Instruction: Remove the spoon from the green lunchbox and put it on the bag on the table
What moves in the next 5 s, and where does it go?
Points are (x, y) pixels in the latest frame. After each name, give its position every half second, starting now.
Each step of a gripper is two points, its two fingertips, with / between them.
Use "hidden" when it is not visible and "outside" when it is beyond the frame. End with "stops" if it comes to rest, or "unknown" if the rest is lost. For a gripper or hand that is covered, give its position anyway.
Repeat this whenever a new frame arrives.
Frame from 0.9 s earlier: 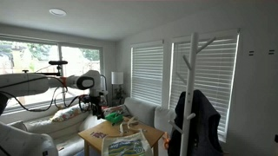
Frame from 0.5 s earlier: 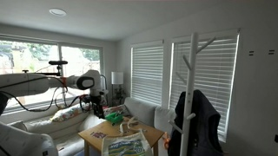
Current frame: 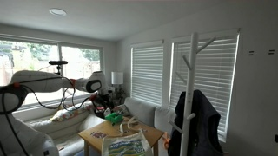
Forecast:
gripper: (112, 113)/(106, 110) (115, 116)/(107, 115) (115, 116)/(107, 114) (117, 114)/(109, 115) (119, 113)/(112, 114) (117, 116)/(113, 115) (117, 115)/(114, 115) (117, 117)/(115, 116) (116, 116)/(115, 116) (115, 106)/(115, 106) (124, 106)/(124, 106)

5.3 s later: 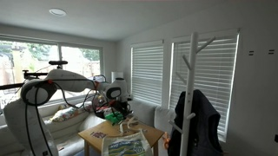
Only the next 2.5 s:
small spoon: (125, 118) (124, 122) (130, 139) (131, 143) (132, 146) (132, 149)
gripper: (126, 119)/(125, 118) (125, 122)/(124, 122) (130, 140)/(130, 139) (131, 145)/(130, 144) (132, 147)/(131, 147) (132, 151)/(131, 150)

